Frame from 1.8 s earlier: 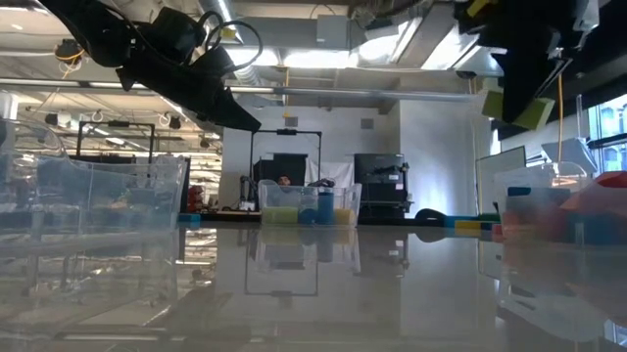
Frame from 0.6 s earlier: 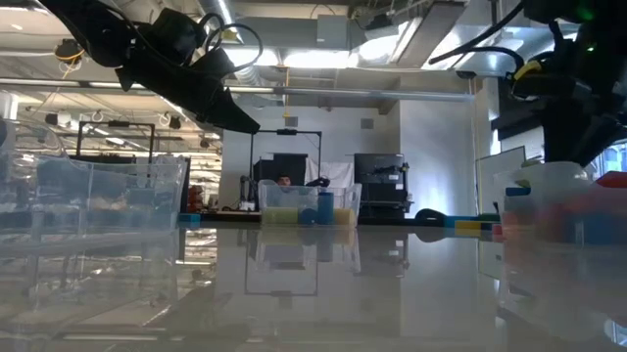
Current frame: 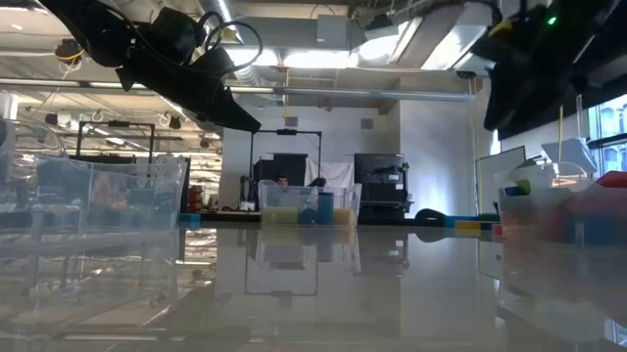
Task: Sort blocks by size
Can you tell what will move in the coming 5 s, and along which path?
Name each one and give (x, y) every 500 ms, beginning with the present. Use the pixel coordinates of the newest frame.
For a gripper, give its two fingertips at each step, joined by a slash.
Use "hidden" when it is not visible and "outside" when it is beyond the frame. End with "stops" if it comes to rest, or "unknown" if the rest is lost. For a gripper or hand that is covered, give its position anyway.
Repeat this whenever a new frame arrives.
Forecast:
green flat block: (527, 179) (527, 177) (547, 173) (553, 171) stops
red flat block: (511, 230) (511, 230) (511, 230) (511, 230) (511, 230) (511, 230) (513, 230) (443, 197) (364, 156) (315, 118) (250, 102)
robot's left gripper: (258, 128)/(259, 126) (258, 128)/(259, 127) (258, 128)/(259, 126) (259, 125)/(261, 123) (259, 126)/(260, 125) (263, 117)/(265, 116) (261, 122)/(262, 121) (260, 123)/(261, 123) (261, 123)/(261, 122) (266, 117)/(265, 113) (240, 80)/(239, 73)
robot's right gripper: (486, 128)/(507, 133) (521, 179)/(548, 180) (529, 166)/(556, 170) (499, 184)/(514, 181) (501, 217)/(504, 211) (510, 238)/(509, 232) (509, 237)/(509, 235) (416, 185)/(420, 186) (351, 145)/(355, 150) (307, 90)/(310, 97) (241, 73)/(243, 82)

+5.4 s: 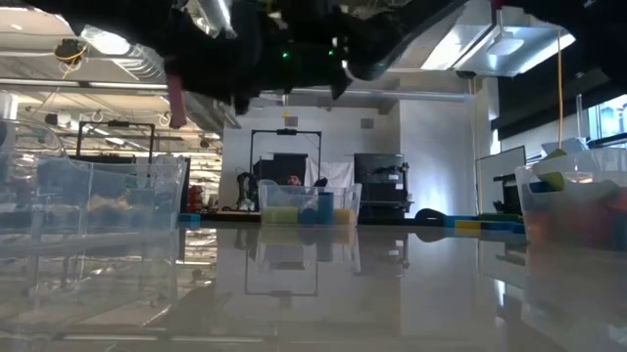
red flat block: (175, 101) (162, 110) (129, 217) stops
dark blue long block: (501, 226) (501, 226) (501, 226) (501, 226) (501, 226) (501, 226) (501, 226) (501, 226) (501, 226) (487, 226) (474, 226)
robot's left gripper: (227, 62)/(227, 53) (226, 61)/(227, 53) (226, 62)/(227, 54) (247, 91)/(247, 85) (255, 107)/(256, 104) (252, 113)/(252, 111) stops
robot's right gripper: (166, 65)/(169, 75) (151, 73)/(156, 85) (176, 54)/(182, 74) (270, 87)/(276, 104) (358, 145)/(368, 148) (455, 185)/(469, 182) (477, 216)/(497, 213) (479, 220)/(500, 216) (470, 216)/(491, 214) (469, 219)/(491, 218) (462, 223)/(484, 223)

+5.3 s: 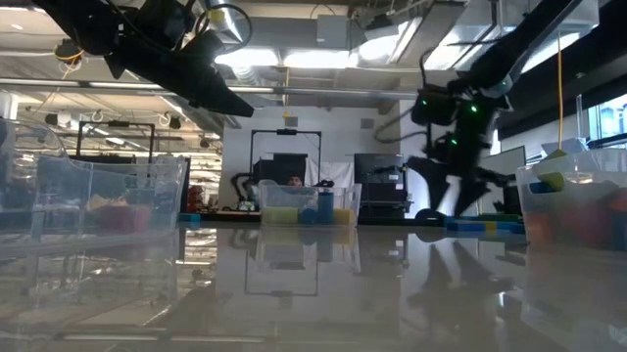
dark blue long block: (466, 226) (466, 226) (466, 226) (466, 226) (466, 226) (466, 226) (466, 226) (458, 226) (442, 226) (414, 224) (361, 208)
robot's right gripper: (432, 214)/(454, 217) (424, 181)/(436, 179) (455, 203)/(449, 197) (474, 230)/(463, 222) (472, 232)/(466, 229) (470, 232)/(466, 229) (470, 232)/(467, 229) (455, 228)/(453, 225) (445, 228)/(442, 225) (419, 228)/(416, 225) (365, 216)/(362, 212)

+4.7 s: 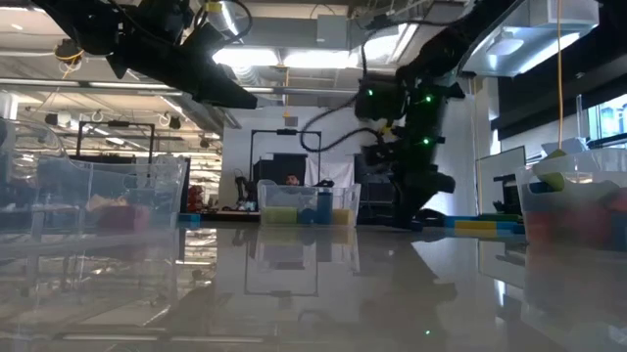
dark blue long block: (400, 223) (335, 198) (272, 166) (223, 145) (174, 123) (141, 138) (120, 178) (99, 218) (95, 226) stops
robot's left gripper: (256, 105)/(256, 101) (256, 105)/(256, 101) (252, 90)/(253, 83) (228, 48)/(226, 36) (228, 45)/(226, 34) (228, 47)/(226, 36) (228, 49)/(225, 38) (238, 65)/(236, 55) (245, 87)/(244, 80) (254, 106)/(255, 98) (254, 111)/(255, 104)
robot's right gripper: (401, 226)/(398, 222) (337, 202)/(335, 198) (272, 169)/(272, 168) (206, 130)/(209, 134) (154, 110)/(156, 116) (163, 112)/(169, 128) (282, 117)/(287, 127) (373, 155)/(380, 159) (462, 191)/(471, 189) (471, 203)/(483, 198) (484, 220)/(492, 214)

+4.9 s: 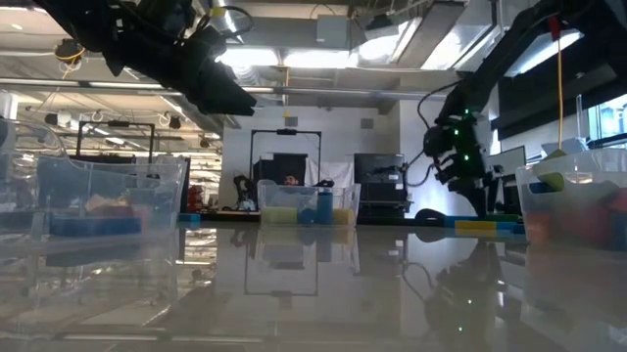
yellow long block: (475, 225) (475, 225) (475, 225) (475, 225) (472, 225) (466, 225) (459, 226) stops
light blue long block: (496, 225) (496, 225) (496, 225) (496, 225) (490, 225) (481, 225) (473, 225) stops
robot's right gripper: (483, 216)/(491, 210) (487, 225)/(494, 220) (491, 219)/(491, 219) (488, 216)/(489, 215) (482, 221)/(483, 220) (458, 221)/(459, 220) (480, 215)/(478, 210) (488, 224)/(480, 220) (488, 223)/(481, 219) (489, 220)/(476, 213) (473, 223)/(461, 217)

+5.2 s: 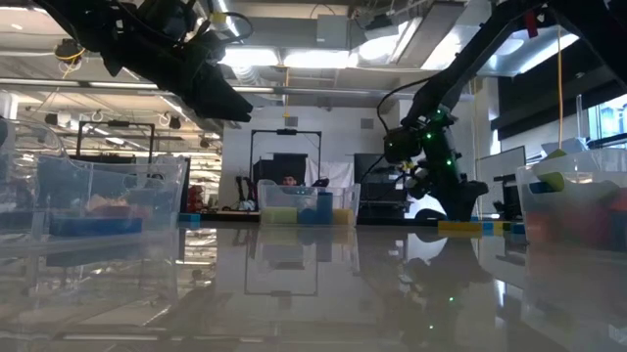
light blue long block: (473, 225) (469, 219) (424, 196) (329, 163) (230, 130) (167, 110) (150, 164) (150, 204) stops
robot's left gripper: (250, 118)/(251, 110) (247, 124)/(247, 116) (241, 91)/(240, 78) (225, 95)/(225, 83) (218, 103)/(217, 89) (218, 103)/(217, 89) (217, 105)/(216, 91) (214, 107)/(211, 95) stops
robot's right gripper: (465, 226)/(455, 221) (470, 229)/(465, 225) (419, 188)/(418, 186) (312, 145)/(313, 146) (227, 100)/(229, 104) (158, 64)/(163, 71) (150, 69)/(161, 83) (201, 72)/(211, 80) (322, 121)/(328, 120) (411, 181)/(417, 177) (451, 213)/(457, 210)

